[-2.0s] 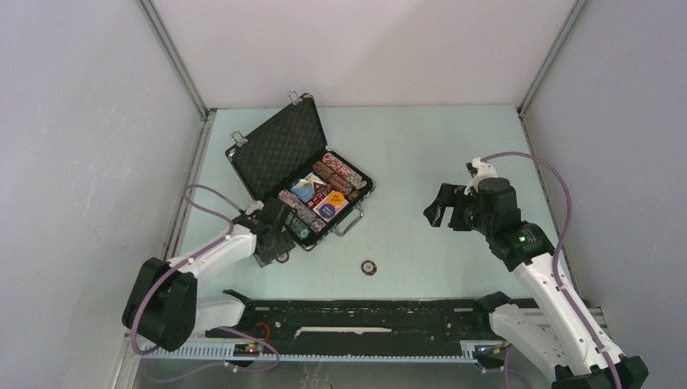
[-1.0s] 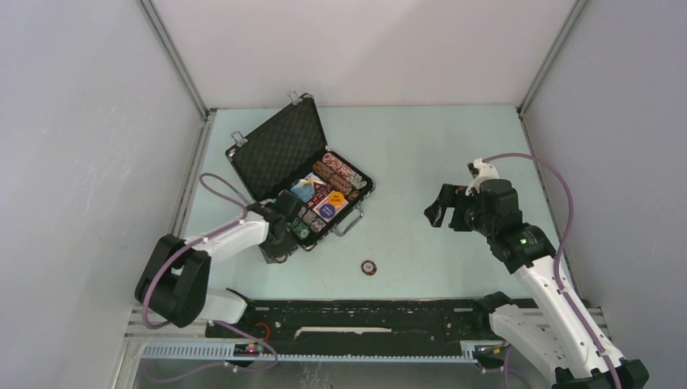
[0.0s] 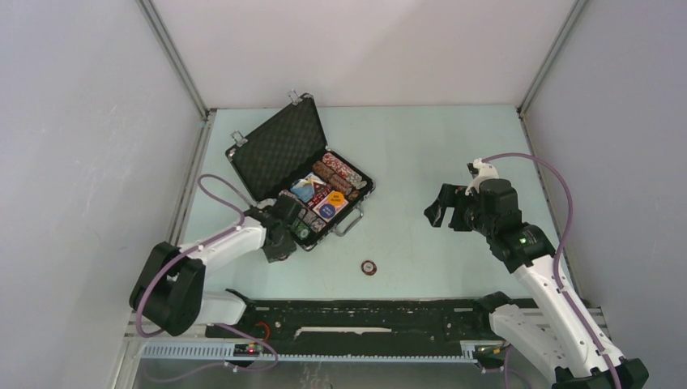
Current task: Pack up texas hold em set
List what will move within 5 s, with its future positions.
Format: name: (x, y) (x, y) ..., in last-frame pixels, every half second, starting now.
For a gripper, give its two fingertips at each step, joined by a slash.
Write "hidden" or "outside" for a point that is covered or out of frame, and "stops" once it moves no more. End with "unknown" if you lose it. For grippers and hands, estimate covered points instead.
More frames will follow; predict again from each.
red poker chip: (281, 255) (281, 254) (281, 254) (282, 254) (288, 256) (312, 264) (332, 264) stops
robot's left gripper: (277, 258)/(287, 253) (278, 264)/(297, 258) (267, 259)/(288, 252) (274, 254)/(289, 249) (282, 255)/(293, 252) (309, 262)/(321, 260) (326, 257)/(348, 255) (270, 213)/(301, 209) (210, 188)/(247, 185) (209, 196)/(246, 193) (209, 194)/(246, 191)
robot's right gripper: (427, 211)/(454, 212) (427, 211)/(454, 212) (427, 211)/(454, 212) (427, 211)/(454, 212) (427, 211)/(454, 213) (426, 211)/(453, 213) (408, 226)/(436, 223) (370, 236)/(401, 233) (307, 255)/(336, 254) (319, 259)/(345, 259) (326, 261)/(346, 262)

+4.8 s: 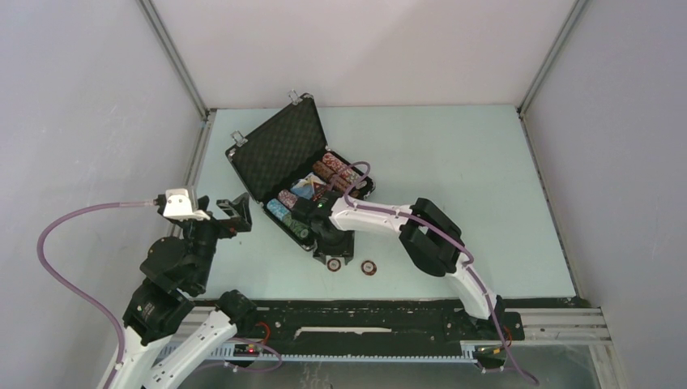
red poker chip: (334, 264) (334, 264) (332, 264) (336, 264) (348, 264) (366, 264) stops
robot's right gripper: (327, 261)/(347, 261) (326, 263)/(344, 263) (326, 263)/(341, 264) (330, 264)/(343, 265) (352, 262)/(365, 264) (363, 260)/(375, 262) (361, 260)/(376, 263) (355, 260)/(379, 266) (360, 255)/(385, 270) (359, 254)/(381, 271) (359, 260)/(375, 274)

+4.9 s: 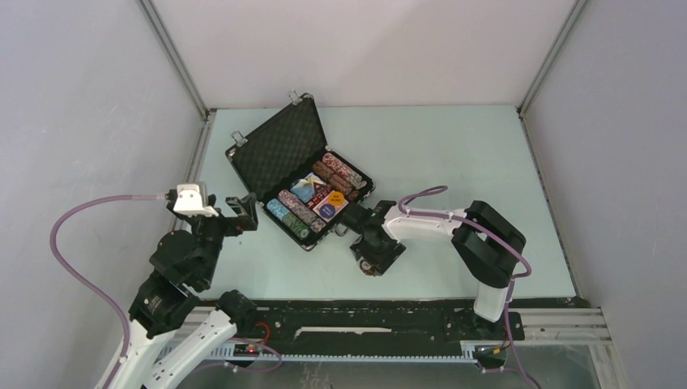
red poker chip: (366, 265) (367, 266) (368, 266) (372, 264) (376, 260) (379, 251) (377, 240) (374, 231) (373, 229) stops
robot's left gripper: (216, 194)/(253, 192) (217, 194)/(254, 192) (217, 194)/(254, 192) (227, 192)/(263, 192) (257, 200)/(289, 201) (315, 231)/(331, 225) (350, 234)/(356, 232) (364, 237)/(370, 235) (365, 233)/(370, 231) (370, 231)/(373, 230) (371, 231)/(371, 231)
robot's right gripper: (359, 259)/(376, 274) (364, 263)/(375, 273) (365, 263)/(375, 272) (371, 261)/(382, 268) (371, 258)/(383, 265) (379, 246)/(391, 254) (373, 236)/(385, 244) (369, 226)/(381, 235) stops

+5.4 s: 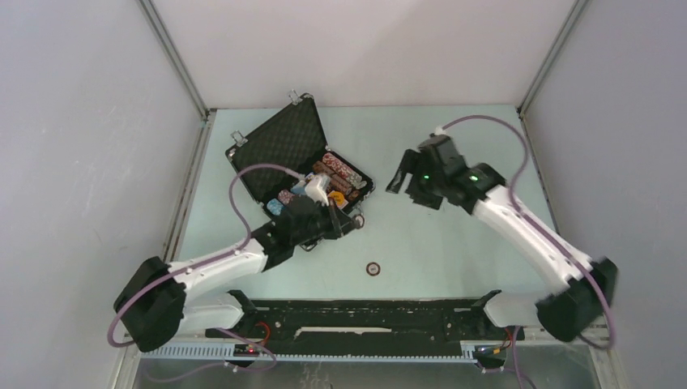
robot's left gripper: (357, 222)/(357, 222) (341, 187)/(341, 187) (348, 186)/(348, 186) (348, 194)/(348, 194) (347, 186)/(351, 188) (345, 186)/(354, 191) (347, 185)/(350, 187) (348, 187)/(348, 187) (347, 186)/(350, 187) (348, 182)/(357, 186) (347, 189)/(354, 192)
robot's right gripper: (388, 189)/(414, 200) (421, 213)/(449, 214) (431, 209)/(460, 211) (430, 209)/(458, 211) (429, 209)/(456, 211) stops

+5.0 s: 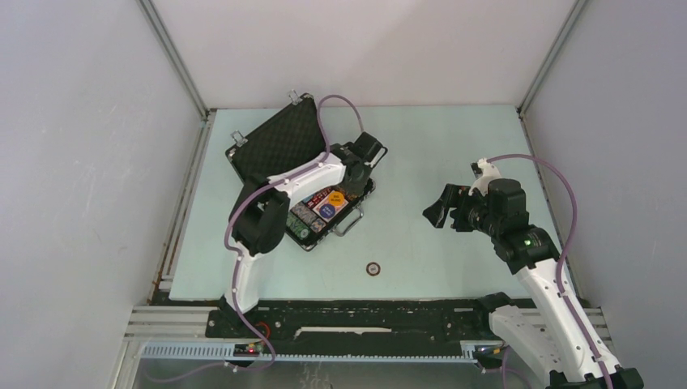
robot's left gripper: (347, 189)/(354, 192) (341, 188)/(355, 194) (346, 207)/(369, 219) (346, 256)/(370, 270) (288, 221)/(316, 225) (281, 221)/(309, 227) (282, 222)/(310, 229) (284, 223)/(312, 229) (290, 226)/(316, 224) (338, 218)/(352, 214) (366, 224)/(375, 224)
robot's right gripper: (425, 211)/(451, 213) (425, 212)/(450, 213) (425, 212)/(450, 214) (422, 217)/(447, 219) (368, 258)/(397, 255) (361, 273)/(385, 270) (364, 269)/(383, 266) (366, 268)/(379, 266) (370, 252)/(382, 248) (375, 232)/(384, 223) (374, 236)/(382, 226)

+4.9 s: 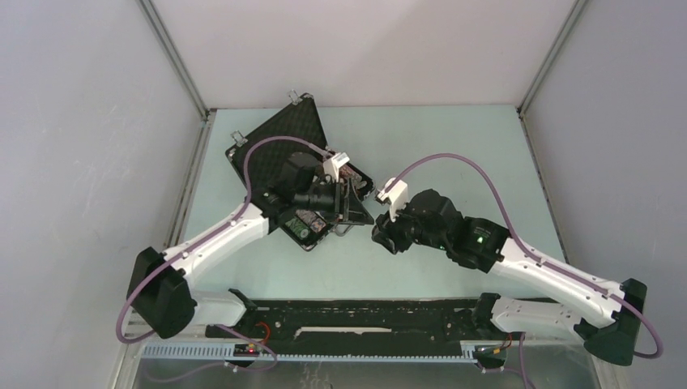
robot's left gripper: (365, 222)/(373, 221) (371, 232)/(377, 233) (378, 233)/(378, 233) (358, 199)/(358, 199) (352, 184)/(352, 184) (349, 189)/(349, 189) (353, 186)/(353, 187) (351, 185)/(353, 187) (347, 183)/(358, 192) stops
robot's right gripper: (374, 237)/(382, 226) (374, 238)/(383, 227) (374, 238)/(383, 227) (396, 221)/(422, 208) (417, 216)/(444, 212) (415, 218)/(442, 213) stops

